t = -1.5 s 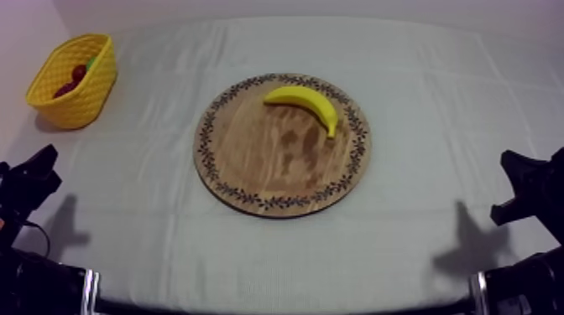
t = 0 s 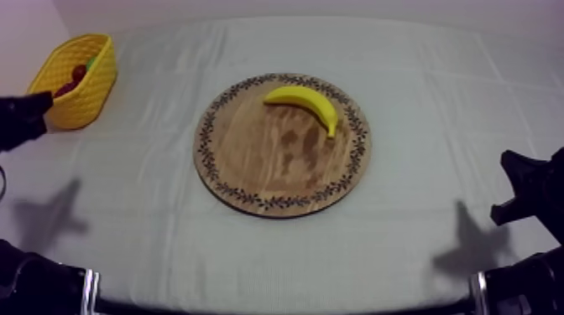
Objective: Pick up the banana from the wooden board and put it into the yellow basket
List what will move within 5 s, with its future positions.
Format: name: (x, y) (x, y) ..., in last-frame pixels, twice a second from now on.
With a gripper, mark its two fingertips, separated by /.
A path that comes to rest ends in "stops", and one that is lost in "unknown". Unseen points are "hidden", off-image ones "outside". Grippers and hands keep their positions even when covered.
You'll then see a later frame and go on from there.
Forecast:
yellow banana: (307, 99) (307, 99) (307, 99) (307, 99) (307, 99) (307, 99) (307, 99) (307, 98) (308, 99) (291, 76) (183, 18)
left gripper: (51, 95)/(45, 129) (137, 68)/(132, 97) (222, 41)/(220, 65) (294, 25)/(292, 45) (310, 53)/(304, 72) (327, 80)/(316, 98) (336, 88)/(324, 106) (329, 91)/(317, 110) (320, 92)/(313, 110) (301, 68)/(302, 83) (188, 12)/(194, 17)

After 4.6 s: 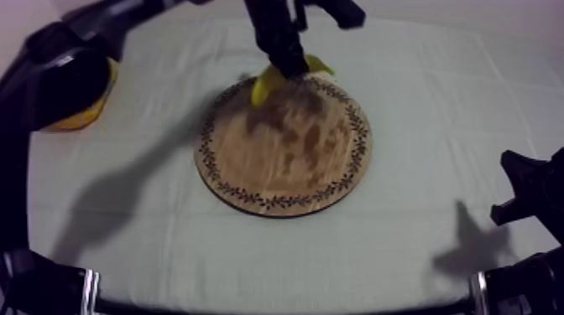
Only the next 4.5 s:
yellow banana: (286, 70) (158, 4) (72, 12) (55, 28) hidden hidden hidden hidden hidden hidden
left gripper: (297, 62)/(299, 77) (161, 0)/(167, 3) (74, 1)/(80, 15) (58, 13)/(58, 33) (46, 4)/(49, 29) (37, 38)/(41, 65) (28, 72)/(32, 102) (18, 106)/(23, 138) (37, 134)/(45, 169) (51, 157)/(63, 194)

